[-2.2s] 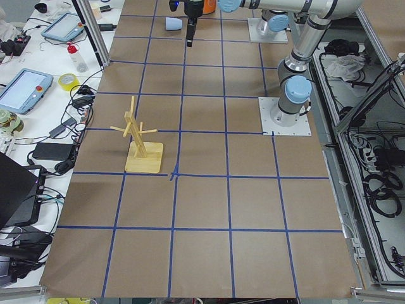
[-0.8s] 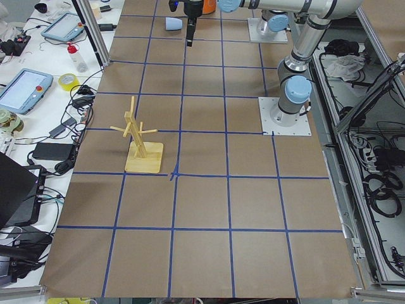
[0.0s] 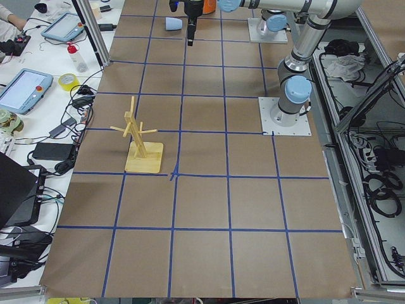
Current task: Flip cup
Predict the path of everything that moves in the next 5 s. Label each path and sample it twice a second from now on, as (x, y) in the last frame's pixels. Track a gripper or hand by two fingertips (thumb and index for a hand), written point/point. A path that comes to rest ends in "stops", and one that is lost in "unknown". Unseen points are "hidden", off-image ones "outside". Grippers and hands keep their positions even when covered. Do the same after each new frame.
light blue cup: (173, 24) (173, 24) (173, 24) (173, 25) (172, 26) (171, 27) (170, 36) (168, 53) (172, 59) (176, 64) (177, 65)
left gripper: outside outside (175, 25)/(175, 20) (174, 27)/(174, 21) (173, 29)/(172, 23) (173, 32)/(171, 25) (173, 40)/(168, 35) (175, 55)/(164, 51) (179, 60)/(166, 58) (183, 63)/(169, 63) (184, 61)/(170, 61)

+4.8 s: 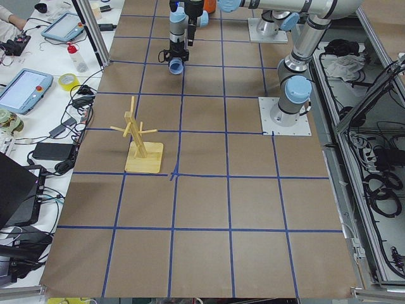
left gripper: (183, 64)/(170, 64) (185, 56)/(170, 56) (186, 48)/(171, 48) (188, 40)/(172, 40) outside outside outside outside outside outside outside
right gripper: (190, 46)/(190, 41) (190, 45)/(190, 41) (189, 44)/(189, 40) (189, 44)/(189, 39) (185, 53)/(185, 48) (180, 62)/(180, 57) (176, 71)/(176, 66) (176, 70)/(176, 65) (175, 68)/(175, 63) (174, 65)/(174, 62) (173, 63)/(173, 60)

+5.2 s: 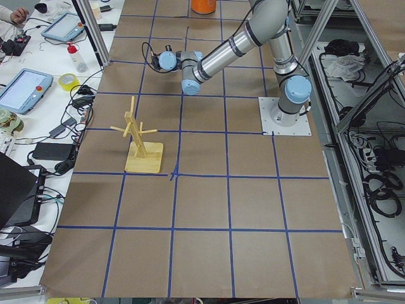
light blue cup: hidden hidden hidden (159, 88) (154, 96) (149, 103) stops
right gripper: (172, 62)/(172, 60) (168, 70)/(168, 67) (163, 78)/(163, 75) (158, 85)/(158, 83) (154, 94)/(154, 91) (149, 101)/(149, 98) (151, 95)/(151, 92) (153, 89)/(152, 85) (155, 83)/(154, 78) (171, 64)/(171, 59) (188, 45)/(187, 40)
human hand: (22, 11)/(28, 12) (33, 8)/(40, 10) (45, 6)/(52, 7) (57, 3)/(64, 4) (58, 5)/(64, 7) (57, 7)/(64, 9) (56, 5)/(62, 7) (54, 4)/(60, 5) (52, 2)/(58, 3) (53, 3)/(58, 5) (54, 5)/(59, 7)

